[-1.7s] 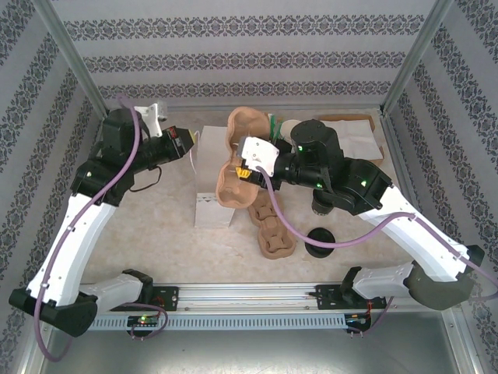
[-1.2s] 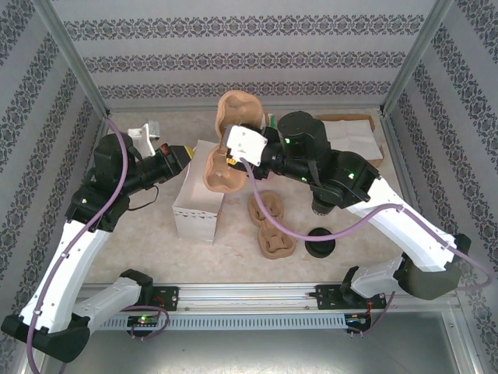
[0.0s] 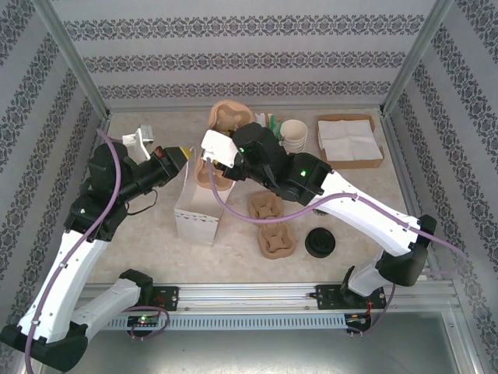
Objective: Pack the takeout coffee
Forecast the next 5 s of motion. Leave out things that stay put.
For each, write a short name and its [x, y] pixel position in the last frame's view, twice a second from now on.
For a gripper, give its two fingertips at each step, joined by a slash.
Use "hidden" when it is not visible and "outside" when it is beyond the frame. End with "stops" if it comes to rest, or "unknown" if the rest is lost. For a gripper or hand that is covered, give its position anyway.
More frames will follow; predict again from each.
white paper bag: [203, 193] [201, 196] [199, 200] [198, 200] [198, 201] [200, 203] [204, 207] [208, 208] stops
brown pulp cup carrier: [224, 145] [216, 148] [208, 151] [202, 151] [201, 157] [202, 165] [203, 168] [205, 166] [205, 168] [202, 172] [206, 184]
robot's left gripper: [189, 153]/[189, 152] [190, 154]/[190, 153] [177, 160]/[188, 151] [138, 166]/[156, 157] [142, 199]/[152, 189] [160, 219]/[168, 211] [171, 227]/[178, 219] [186, 233]/[193, 226] [187, 231]/[193, 224] [186, 228]/[193, 220] [186, 225]/[193, 218]
robot's right gripper: [218, 155]/[225, 140] [213, 164]/[219, 151] [204, 159]/[210, 147] [195, 154]/[201, 141] [197, 164]/[203, 151] [198, 175]/[203, 162] [200, 175]/[205, 163] [204, 169]/[209, 157] [203, 177]/[206, 163] [198, 178]/[199, 163] [206, 189]/[208, 175]

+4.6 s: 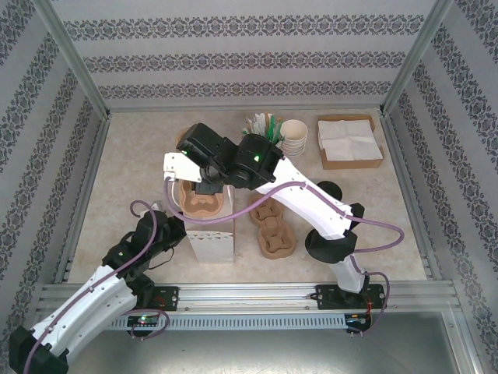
brown pulp cup carrier: [202, 173] [208, 186] [212, 196] [212, 202] [210, 206] [211, 213] [215, 220] [216, 221] stops
robot's left gripper: [186, 225]/[193, 218] [186, 225]/[193, 218] [186, 224]/[192, 217] [185, 224]/[192, 217] [186, 225]/[192, 218] [186, 225]/[193, 218] [186, 225]/[193, 218] [185, 225]/[192, 218] [183, 223]/[191, 216] [182, 223]/[192, 215] [186, 235]/[196, 228]
robot's right gripper: [198, 180]/[199, 165] [208, 193]/[210, 180] [211, 204]/[214, 192] [211, 204]/[215, 191] [208, 208]/[211, 196] [207, 209]/[212, 194] [207, 209]/[212, 192] [205, 193]/[213, 172] [209, 180]/[223, 148] [230, 189]/[241, 151] [231, 189]/[245, 152]

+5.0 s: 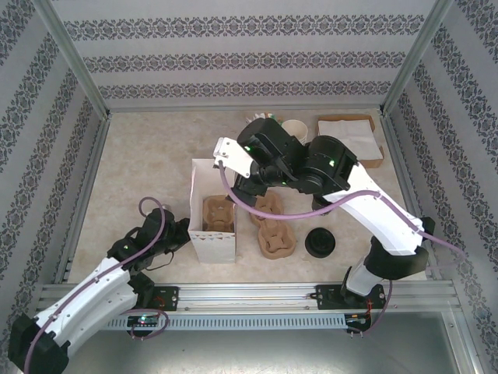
white paper bag: [213, 210] [225, 211] [228, 209] stops
brown pulp cup carrier: [219, 223] [228, 223] stops
black lidded coffee cup: [326, 198] [326, 198] [326, 198] [326, 198] [326, 198] [327, 198] [328, 199] [328, 198] [328, 199] [321, 189] [312, 176]
robot's left gripper: [185, 235]/[196, 227] [198, 243]/[208, 236] [201, 242]/[211, 235] [200, 238]/[211, 231] [192, 231]/[205, 224] [190, 230]/[203, 224] [191, 225]/[204, 218] [188, 216]/[202, 209] [173, 183]/[195, 180] [182, 160]/[203, 163] [198, 182]/[214, 184]
robot's right gripper: [231, 189]/[245, 152] [236, 186]/[252, 149] [283, 142]/[318, 122] [324, 173]/[356, 177] [316, 186]/[346, 191] [316, 188]/[342, 192] [318, 190]/[341, 194] [320, 189]/[340, 193] [321, 189]/[341, 193] [319, 186]/[341, 187] [308, 171]/[332, 168]

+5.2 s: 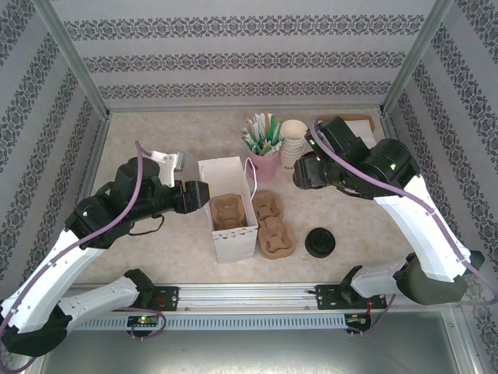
black lidded coffee cup: [309, 171] [304, 158] [285, 146] [250, 146] [232, 159] [229, 179] [226, 191] [226, 198] [228, 210] [230, 215] [232, 217]
robot's left gripper: [197, 188]/[211, 189] [198, 195]/[206, 195] [199, 194]/[203, 193] [198, 194]/[203, 191] [191, 193]/[202, 188] [170, 186]/[191, 182] [160, 175]/[182, 170] [168, 169]/[182, 158] [179, 171]/[192, 162] [188, 173]/[200, 165] [195, 173]/[206, 165]
robot's right gripper: [304, 169]/[329, 164] [301, 161]/[326, 155] [297, 144]/[321, 139] [242, 149]/[266, 140] [226, 162]/[251, 154] [223, 180]/[247, 172] [217, 188]/[240, 181] [217, 190]/[240, 184] [217, 200]/[239, 194] [216, 203]/[237, 197] [221, 207]/[242, 201]

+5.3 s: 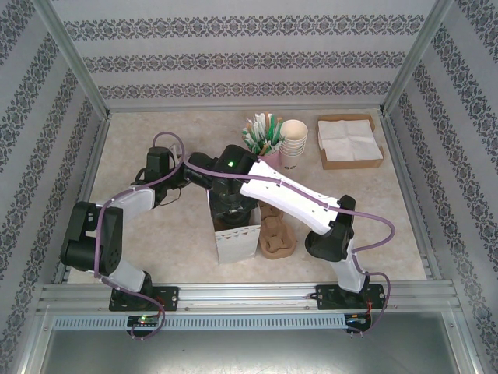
robot's left gripper: [196, 172]/[206, 165] [197, 172]/[208, 165] [197, 173]/[207, 166] [183, 159]/[190, 156] [188, 182]/[191, 184] [201, 202]/[204, 207] [201, 196]/[206, 201] [211, 196]/[214, 200] [204, 194]/[204, 195] [202, 199]/[202, 199] [201, 200]/[201, 200]
robot's right gripper: [224, 211]/[245, 206] [229, 218]/[249, 213] [225, 215]/[245, 211] [224, 214]/[245, 210] [225, 214]/[246, 211] [224, 213]/[245, 210] [223, 215]/[244, 211] [223, 215]/[244, 212] [224, 218]/[245, 214] [224, 221]/[245, 217] [225, 226]/[246, 221]

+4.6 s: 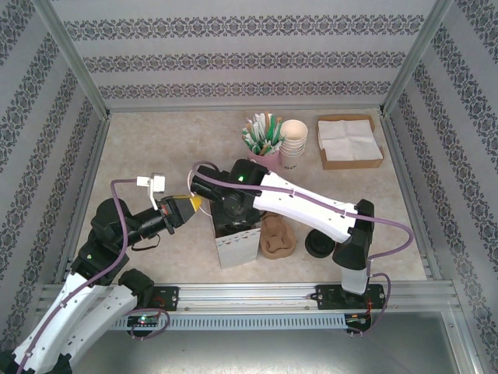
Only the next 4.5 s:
robot's right gripper: [224, 223]/[245, 219] [225, 226]/[246, 222] [224, 227]/[245, 223] [224, 227]/[244, 223] [225, 226]/[245, 222] [226, 228]/[246, 224] [227, 230]/[247, 226] stops

